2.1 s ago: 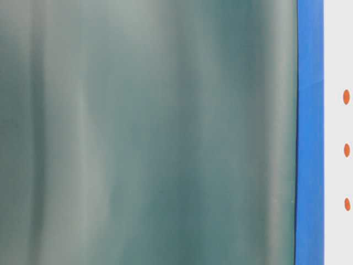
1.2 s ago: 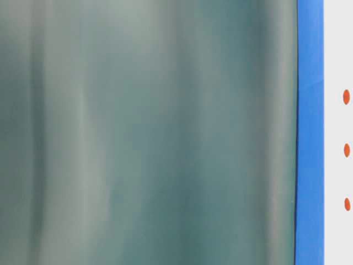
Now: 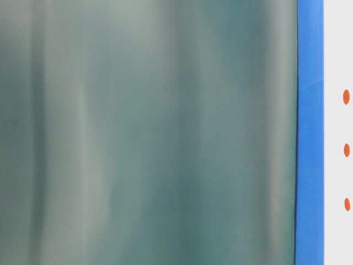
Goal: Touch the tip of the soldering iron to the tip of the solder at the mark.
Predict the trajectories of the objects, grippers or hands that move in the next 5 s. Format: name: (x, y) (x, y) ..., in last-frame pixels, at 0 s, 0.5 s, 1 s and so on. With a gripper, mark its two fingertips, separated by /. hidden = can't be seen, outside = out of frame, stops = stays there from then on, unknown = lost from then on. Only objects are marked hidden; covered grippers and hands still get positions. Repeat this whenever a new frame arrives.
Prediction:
red-handled soldering iron: hidden hidden hidden (293, 49) (281, 52) (292, 58) (295, 58) (296, 59) (303, 77) (317, 96) (320, 103)
yellow solder wire: hidden hidden hidden hidden (305, 237) (326, 239) (343, 239) (346, 239) stops
right gripper: outside outside outside outside (288, 12)/(286, 7) (300, 28)/(303, 20) (302, 29)/(306, 20) (303, 34)/(307, 25) (311, 58)/(315, 49) (327, 86)/(330, 77) (331, 96)/(334, 87)

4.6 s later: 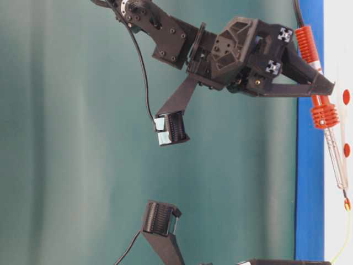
red-handled soldering iron: (320, 102) (320, 104) (320, 104) (320, 104) (320, 104) (320, 104) (320, 104) (305, 101) (296, 88) (288, 73) (281, 59)
yellow solder wire: (346, 239) (346, 239) (347, 239) (348, 239) (348, 239) (343, 240) (300, 252) (293, 256) (304, 241) (317, 223) (329, 206)
left gripper: (330, 262)/(333, 264) (330, 262)/(333, 264) (330, 263)/(333, 264) (330, 263)/(333, 264) (331, 263)/(334, 264) (327, 264)/(329, 264) outside outside outside outside (329, 206)/(333, 215)
right gripper: (331, 94)/(334, 84) (330, 97)/(334, 88) (330, 98)/(334, 88) (330, 98)/(334, 88) (330, 98)/(334, 88) (330, 98)/(334, 88) (330, 98)/(333, 88) (314, 92)/(317, 83) (304, 75)/(307, 66) (295, 55)/(298, 46) (288, 36)/(292, 27)

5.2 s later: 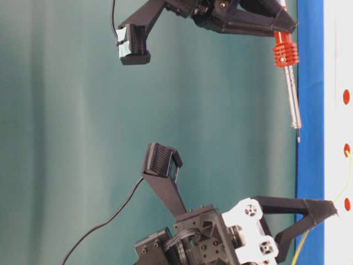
red-handled soldering iron: (287, 57) (296, 57) (325, 63) (329, 64) (327, 64) (327, 64) (328, 63) (328, 63) (325, 62) (306, 57) (286, 46)
yellow solder wire: (333, 203) (333, 203) (333, 204) (334, 204) (333, 204) (332, 203) (332, 203) (327, 203) (303, 208) (294, 214) (287, 220)
left gripper: (333, 203)/(336, 212) (333, 204)/(336, 213) (333, 205)/(336, 214) (333, 205)/(336, 214) (332, 204)/(336, 213) (332, 202)/(335, 211) (332, 202)/(335, 211) (327, 202)/(330, 212) (304, 208)/(308, 217) (286, 228)/(290, 237) (271, 245)/(276, 255)
right gripper: (293, 32)/(296, 24) (302, 31)/(305, 23) (331, 41)/(334, 32) (336, 43)/(339, 34) (335, 44)/(338, 34) (335, 44)/(338, 34) (335, 42)/(338, 33) (335, 42)/(338, 33) (332, 40)/(335, 31) (314, 28)/(317, 19) (298, 17)/(301, 9)

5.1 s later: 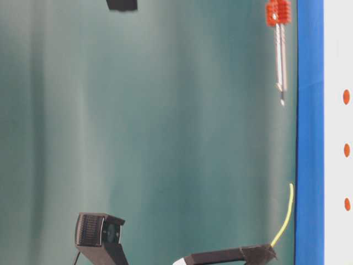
red-handled soldering iron: (280, 38) (290, 33) (298, 33) (312, 31) (325, 31) (334, 34) stops
yellow solder wire: (287, 220) (284, 198) (298, 167) (302, 169) (306, 170) stops
left gripper: (271, 245)/(276, 255) (286, 193)/(289, 200) (321, 137)/(325, 146) (328, 137)/(332, 146) (333, 139)/(336, 147) stops

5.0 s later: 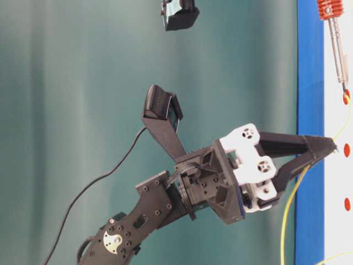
red-handled soldering iron: (335, 35) (335, 35) (313, 36) (290, 37) (253, 33) (257, 30) hidden hidden hidden hidden hidden
yellow solder wire: (306, 170) (303, 173) (296, 187) (288, 200) (295, 213) (316, 232) hidden hidden hidden hidden hidden
left gripper: (333, 139)/(336, 147) (330, 142)/(334, 151) (310, 169)/(315, 178) (290, 197)/(296, 205) (294, 214)/(300, 223) (319, 231)/(324, 242) outside outside outside outside outside

